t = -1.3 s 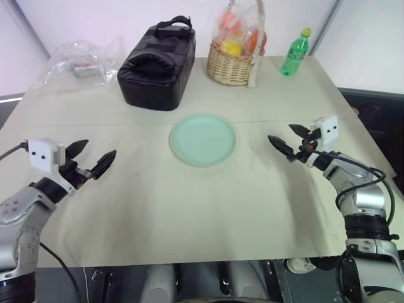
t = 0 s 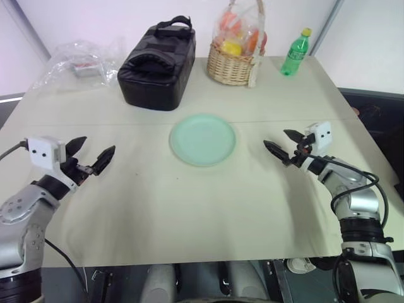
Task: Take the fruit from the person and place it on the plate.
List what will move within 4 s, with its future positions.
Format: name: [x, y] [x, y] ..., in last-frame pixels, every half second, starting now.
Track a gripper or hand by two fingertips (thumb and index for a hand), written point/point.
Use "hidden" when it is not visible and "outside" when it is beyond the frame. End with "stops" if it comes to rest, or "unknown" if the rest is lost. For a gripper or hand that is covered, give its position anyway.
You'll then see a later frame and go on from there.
green apple: hidden [179, 72] [161, 88] [160, 88] [160, 88] [158, 88] [158, 94] [184, 109] [206, 133]
left gripper: [86, 137]/[116, 146] [86, 137]/[116, 146] [86, 136]/[116, 145] [103, 97]/[132, 114] [123, 72]/[151, 96] [141, 80]/[166, 105] [144, 86]/[166, 109] [173, 103]/[191, 119] [183, 108]/[200, 124]
right gripper: [263, 140]/[283, 130] [262, 141]/[282, 130] [256, 141]/[274, 131] [244, 139]/[260, 125] [237, 139]/[252, 124] [237, 138]/[253, 124] [238, 138]/[255, 124] [237, 138]/[255, 125] [238, 141]/[256, 129]
human hand: outside [183, 54]/[187, 71] [166, 84]/[172, 87] [163, 82]/[171, 87] [162, 81]/[171, 87] [161, 80]/[170, 86] [180, 84]/[178, 93] [353, 107]/[356, 116] outside

